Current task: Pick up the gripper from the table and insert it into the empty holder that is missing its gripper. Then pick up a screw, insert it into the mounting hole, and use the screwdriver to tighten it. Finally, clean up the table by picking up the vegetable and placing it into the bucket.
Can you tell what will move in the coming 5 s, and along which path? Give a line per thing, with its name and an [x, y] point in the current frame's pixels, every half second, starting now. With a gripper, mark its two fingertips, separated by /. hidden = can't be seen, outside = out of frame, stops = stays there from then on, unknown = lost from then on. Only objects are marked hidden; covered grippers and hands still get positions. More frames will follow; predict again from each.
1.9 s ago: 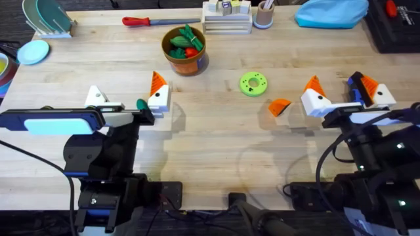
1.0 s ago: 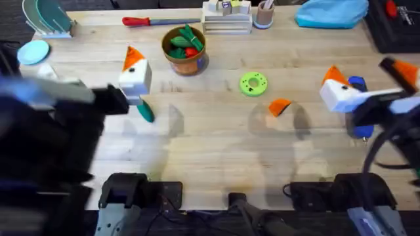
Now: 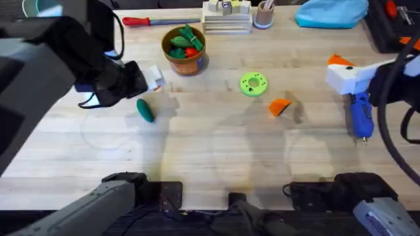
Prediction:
left gripper: [118, 87]/[159, 88] [140, 66]/[176, 74] [163, 46]/[192, 59] [171, 32]/[203, 47] [121, 42]/[194, 48] [138, 72]/[202, 85] [150, 83]/[205, 95] [150, 83]/[205, 95] [159, 85]/[212, 104] [174, 90]/[222, 120] [181, 93]/[227, 129]
right gripper: [335, 54]/[391, 41] [335, 54]/[391, 41] [335, 54]/[391, 41] [335, 54]/[391, 41] [335, 54]/[391, 41] [335, 54]/[391, 41] [334, 54]/[391, 41] [334, 54]/[391, 41] [325, 56]/[376, 44] [290, 91]/[318, 70] [272, 114]/[283, 92]

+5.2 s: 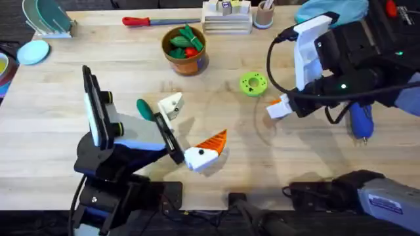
orange gripper finger: [279, 107] [279, 107] [280, 88] [230, 81] [203, 96] [193, 102] [188, 101] [180, 102] [176, 101] stops
left gripper: [181, 93]/[227, 129] [181, 93]/[227, 129] [181, 93]/[227, 129] [181, 93]/[227, 129] [181, 93]/[227, 129] [180, 92]/[226, 128] [178, 91]/[225, 126] [176, 91]/[223, 123] [173, 90]/[221, 119] [169, 88]/[219, 115] [170, 88]/[219, 115]
right gripper: [273, 114]/[281, 96] [274, 109]/[277, 104] [274, 91]/[276, 87] [226, 79]/[230, 84] [200, 93]/[203, 99] [190, 98]/[194, 104] [186, 97]/[190, 103] [178, 97]/[182, 103] [173, 96]/[178, 103] [170, 95]/[175, 102] [170, 95]/[175, 102]

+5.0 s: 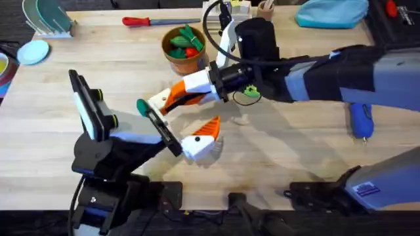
orange gripper finger: [173, 100] [176, 101] [181, 103] [185, 104] stops
left gripper: [170, 88]/[219, 115] [172, 89]/[220, 117] [181, 92]/[223, 122] [204, 99]/[226, 127] stops
right gripper: [170, 95]/[175, 102] [171, 96]/[176, 103] [175, 96]/[181, 104] [177, 91]/[189, 98] [193, 67]/[202, 81] [219, 43]/[229, 56] [228, 68]/[239, 66] [237, 86]/[249, 79] [241, 90]/[252, 84] [244, 91]/[253, 86] [247, 91]/[253, 87]

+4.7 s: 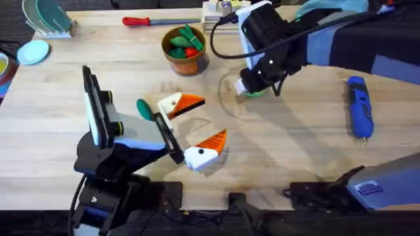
right gripper: [245, 92]/[254, 87] [249, 90]/[252, 88] [244, 74]/[247, 71] [225, 65]/[228, 63] [196, 81]/[200, 79] [178, 94]/[182, 92] [170, 97]/[173, 95] [171, 103]/[174, 101] stops

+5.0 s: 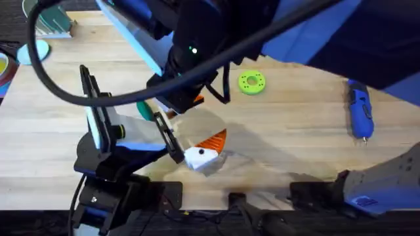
orange gripper finger: [186, 104] [186, 104] [185, 103] [185, 103] [185, 103] [185, 103] [186, 104] [191, 110] [196, 116] stops
small black screw: hidden hidden hidden [173, 102] [173, 102] [173, 102] [173, 103] [178, 110] [182, 117] stops
left gripper: [204, 100]/[226, 128] [204, 100]/[226, 128] [203, 99]/[226, 128] [203, 99]/[226, 128] [203, 99]/[226, 128] [203, 99]/[226, 128] [204, 100]/[225, 126] [209, 105]/[220, 120] [213, 111]/[215, 113] stops
right gripper: [171, 104]/[175, 102] [171, 104]/[175, 102] [164, 110]/[178, 98] [164, 95]/[186, 70] [196, 108]/[217, 80] [227, 121]/[247, 89] [259, 127]/[279, 94] [290, 103]/[318, 80] [320, 79]/[358, 66] [336, 86]/[375, 80] [346, 92]/[385, 92]

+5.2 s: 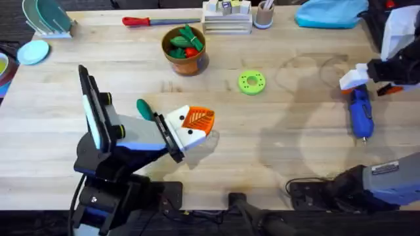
blue electric screwdriver: [360, 108] [360, 108] [359, 107] [356, 107] [371, 87] [346, 52] [277, 11] [228, 30] [195, 49] [187, 50] [180, 51]
right gripper: [343, 92]/[379, 92] [339, 94]/[373, 95] [342, 95]/[369, 96] [346, 96]/[367, 97] [365, 72]/[385, 75] outside outside [218, 2]/[227, 0] [179, 30]/[190, 11] [169, 35]/[180, 15] [162, 40]/[173, 19]

